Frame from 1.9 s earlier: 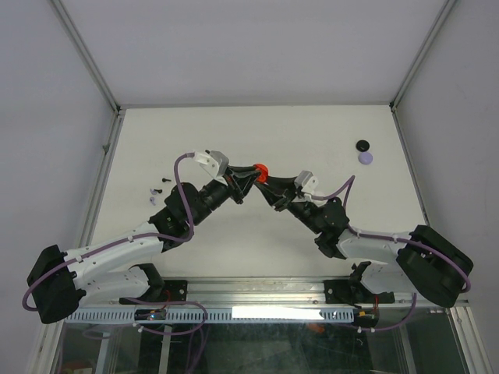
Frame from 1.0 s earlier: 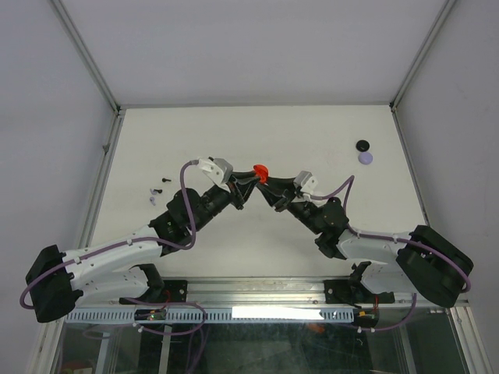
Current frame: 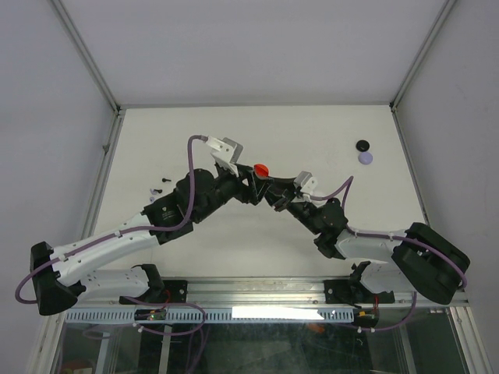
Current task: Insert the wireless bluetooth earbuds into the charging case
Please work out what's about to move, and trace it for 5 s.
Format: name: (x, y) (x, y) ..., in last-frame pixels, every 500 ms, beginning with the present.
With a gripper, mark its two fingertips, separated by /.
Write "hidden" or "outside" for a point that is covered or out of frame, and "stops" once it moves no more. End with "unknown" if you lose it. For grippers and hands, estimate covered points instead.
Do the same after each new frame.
red charging case: (260, 172) (260, 172) (260, 172) (260, 172) (259, 177) (257, 183) (258, 184) (257, 188) (264, 190) (291, 197) (303, 196)
robot's left gripper: (255, 170)/(272, 179) (234, 170)/(252, 175) (235, 170)/(254, 175) (242, 173)/(260, 179) (233, 164)/(256, 169) (241, 166)/(258, 172) (255, 178)/(265, 183) (258, 178)/(265, 184) (240, 169)/(255, 177) (185, 159)/(214, 160) (164, 169)/(194, 166)
robot's right gripper: (256, 179)/(259, 176) (256, 179)/(260, 176) (256, 179)/(260, 176) (256, 179)/(260, 176) (256, 183)/(259, 179) (256, 189)/(258, 185) (255, 189)/(257, 185) (255, 192)/(256, 188) (262, 194)/(264, 191) (291, 198)/(294, 198) (301, 198)/(304, 199)

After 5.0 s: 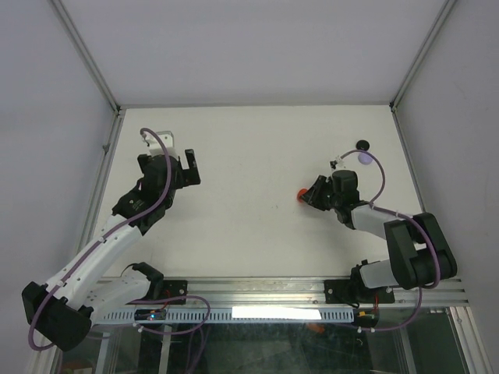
purple charging case: (366, 158) (366, 158) hidden hidden hidden (363, 159) hidden hidden (256, 192) (252, 197) (251, 198)
robot's left gripper: (163, 169)/(193, 166) (158, 168)/(188, 164) (158, 169)/(188, 165) (156, 169)/(185, 164) (157, 169)/(186, 164) (161, 171)/(190, 167) (179, 170)/(205, 171) (205, 178)/(224, 183) (220, 184)/(234, 187) (237, 191)/(247, 192) (245, 196)/(252, 196)
robot's right gripper: (301, 197)/(305, 199) (302, 187)/(315, 191) (331, 167)/(353, 173) (358, 155)/(379, 162) (358, 156)/(375, 161) (357, 158)/(369, 161) (325, 168)/(337, 169) (284, 177)/(294, 170) (257, 195)/(262, 180) (250, 204)/(250, 189) (249, 205)/(249, 189)

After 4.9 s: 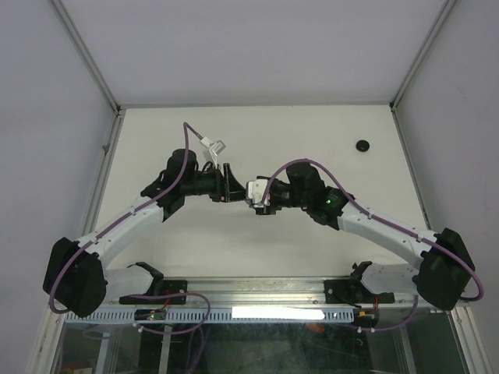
purple charging case: (251, 198) (250, 198) (248, 195) (240, 184) (237, 174) (241, 171) (245, 171) (250, 171) (249, 179) (247, 187) (246, 191)
robot's left gripper: (244, 196)/(252, 196) (249, 196)/(252, 196) (248, 194)/(250, 195) (236, 184)/(239, 185) (233, 171)/(234, 172) (238, 171)/(239, 172) (238, 173)/(240, 176) (237, 172)/(242, 181) (242, 175)/(247, 184) (248, 184)/(251, 190) (249, 187)/(250, 191)
robot's right gripper: (249, 205)/(249, 189) (248, 206)/(248, 190) (250, 206)/(251, 184) (248, 201)/(256, 181) (241, 186)/(248, 175) (239, 180)/(242, 172) (243, 179)/(244, 174) (252, 176)/(253, 172) (254, 189)/(254, 185) (249, 193)/(249, 188) (249, 196)/(249, 192)

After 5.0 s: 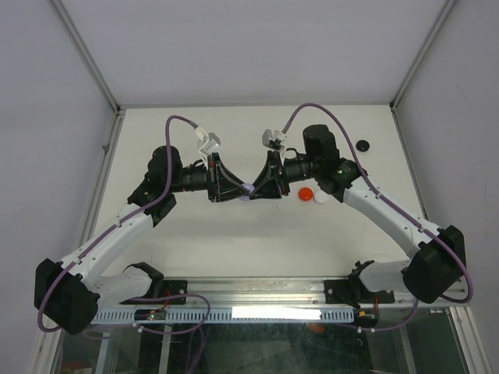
robot's left gripper: (249, 187)/(250, 191) (244, 182)/(246, 186) (242, 176)/(244, 180) (246, 179)/(247, 183) (246, 179)/(247, 183) (242, 180)/(248, 198) (238, 176)/(246, 191) (244, 187)/(248, 197) (247, 191)/(248, 196) (246, 188)/(248, 192) (245, 188)/(246, 193)
robot's right gripper: (249, 196)/(249, 192) (250, 203)/(250, 194) (244, 196)/(245, 184) (240, 191)/(241, 181) (240, 189)/(240, 185) (239, 195)/(239, 190) (241, 201)/(241, 196) (241, 202)/(241, 197) (242, 203)/(241, 197) (241, 200)/(241, 192) (241, 199)/(240, 193)

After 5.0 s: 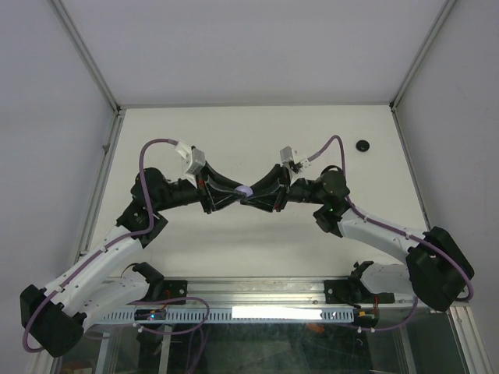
purple charging case: (244, 192) (243, 192) (245, 194) (249, 196) (254, 198) (259, 199) (264, 199) stops
purple earbud: hidden hidden hidden hidden hidden hidden hidden (153, 200) (153, 200) (158, 203) (168, 207)
robot's left gripper: (245, 188)/(246, 193) (241, 182)/(246, 196) (239, 178)/(246, 190) (233, 171)/(246, 187) (211, 168)/(233, 174) (169, 189)/(190, 180) (145, 203)/(158, 196) (145, 199)/(154, 195) (148, 199)/(154, 197) (151, 198)/(154, 196) (164, 204)/(167, 203)
robot's right gripper: (241, 199)/(240, 193) (240, 199)/(240, 193) (242, 202)/(242, 196) (243, 204)/(243, 199) (248, 209)/(249, 204) (258, 207)/(261, 202) (262, 207)/(264, 202) stops

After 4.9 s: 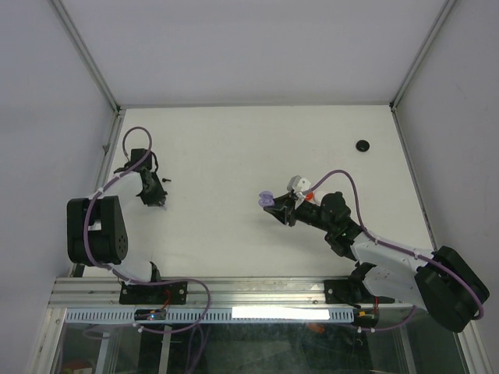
purple charging case: (267, 199) (267, 199) (267, 199) (267, 199) (267, 200) (267, 201) (267, 202) (266, 202) (263, 196) (262, 187) (262, 181)
purple earbud: (163, 206) (192, 210) (199, 210) (201, 210) (202, 211) (203, 213) (203, 213) (205, 207) hidden hidden hidden
robot's left gripper: (160, 204)/(163, 202) (200, 204)/(202, 204) (198, 205)/(206, 204) (199, 207)/(207, 207) (200, 209)/(207, 210) (200, 213)/(208, 214) (202, 212)/(207, 213) (203, 211)/(207, 211) (215, 186)/(219, 186) (234, 174)/(237, 174) (250, 177)/(253, 178)
robot's right gripper: (264, 206)/(267, 202) (265, 205)/(268, 201) (265, 206)/(268, 201) (265, 206)/(268, 201) (265, 207)/(268, 203) (265, 208)/(268, 203) (265, 209)/(268, 204) (264, 209)/(267, 204) (263, 203)/(265, 199) (258, 192)/(261, 188) (257, 187)/(261, 182)

